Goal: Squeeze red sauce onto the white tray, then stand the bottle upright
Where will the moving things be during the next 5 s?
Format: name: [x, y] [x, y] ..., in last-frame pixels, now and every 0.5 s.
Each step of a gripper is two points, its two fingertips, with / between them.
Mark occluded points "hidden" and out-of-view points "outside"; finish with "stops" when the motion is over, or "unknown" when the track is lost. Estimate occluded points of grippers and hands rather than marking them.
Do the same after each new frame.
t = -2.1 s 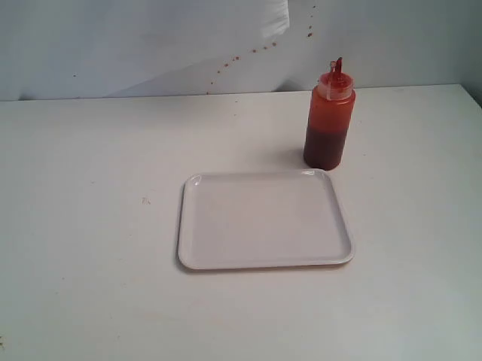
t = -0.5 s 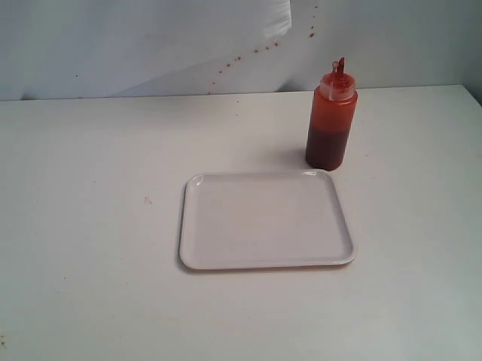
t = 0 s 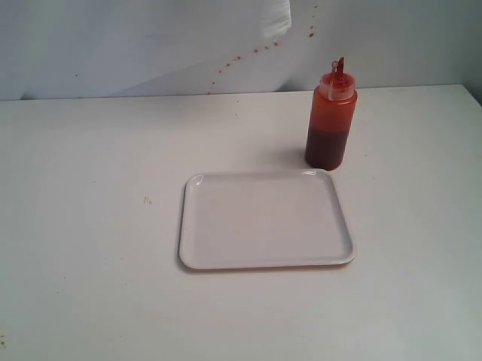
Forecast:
red sauce squeeze bottle: [331, 121] [331, 121] [331, 121] [331, 121] [331, 121] [331, 121] [331, 121] [331, 121] [329, 120] [329, 114] [320, 76]
robot's left gripper: outside [135, 77]/[135, 77] [176, 110]/[176, 110] [198, 113]/[198, 113] [240, 83]/[275, 111] [289, 131]/[333, 153] [303, 131]/[347, 152] [309, 128]/[354, 146] [316, 134]/[347, 146] [314, 133]/[345, 145] [307, 98]/[341, 111]

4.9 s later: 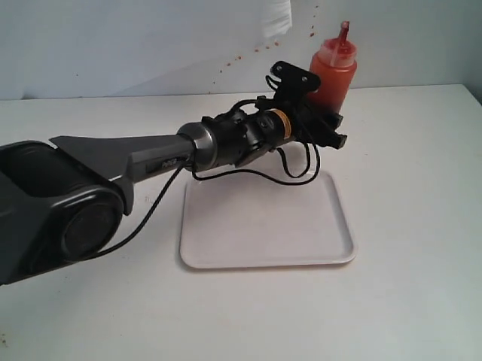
red sauce squeeze bottle: [328, 86] [288, 36] [247, 51] [219, 76] [198, 99] [212, 117] [227, 127] [234, 130] [243, 132] [243, 131] [239, 131]
robot's left gripper: [308, 105]/[341, 119] [274, 60]/[310, 74] [128, 54]/[166, 86] [134, 118]/[158, 161] [167, 73]/[176, 123] [187, 74]/[170, 118] [224, 63]/[197, 100] [228, 74]/[197, 105] [244, 80]/[210, 108] [244, 80]/[210, 108] [241, 82]/[205, 106]
robot's right gripper: outside outside outside outside outside [319, 10]/[359, 7] [274, 74]/[297, 74] [225, 126]/[255, 102] [207, 142]/[231, 115] [209, 142]/[232, 114] [206, 148]/[239, 109]

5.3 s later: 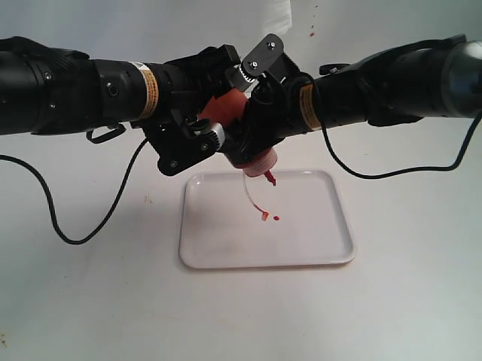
red sauce squeeze bottle: [237, 130] [238, 130] [238, 129] [239, 131] [245, 135] [189, 58] [182, 7] [243, 37] [272, 56] [280, 60] [321, 54]
robot's left gripper: [241, 80]/[206, 104] [241, 80]/[205, 104] [241, 78]/[205, 102] [241, 78]/[205, 102] [236, 84]/[204, 115] [181, 28]/[193, 87] outside [244, 66]/[266, 87] [267, 77]/[289, 99] [259, 80]/[293, 110] [253, 108]/[288, 149]
robot's right gripper: [207, 142]/[230, 115] [206, 142]/[230, 115] [197, 148]/[233, 109] [204, 141]/[228, 115] [204, 111]/[243, 73] outside outside [258, 43]/[276, 21] [242, 39]/[256, 20] [246, 49]/[264, 29] [296, 38]/[328, 18]

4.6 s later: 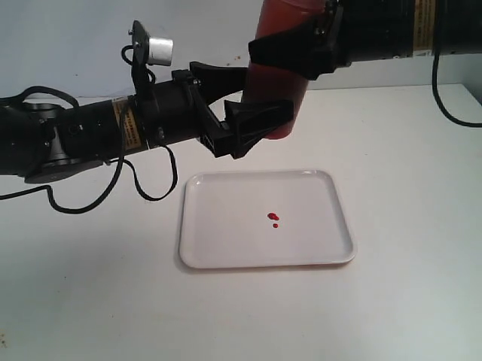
red sauce squeeze bottle: [282, 60] [331, 53] [346, 95] [360, 117] stops
robot's left gripper: [256, 78]/[293, 109] [250, 115]/[284, 159] [240, 122]/[275, 166] [238, 123]/[273, 167] [238, 123]/[273, 167] [241, 123]/[273, 173] [208, 9]/[208, 9] outside stops
robot's right gripper: [249, 48]/[270, 28] [305, 45]/[337, 30] [322, 92]/[352, 80] [334, 109]/[365, 97] [324, 76]/[373, 63] outside outside outside stops

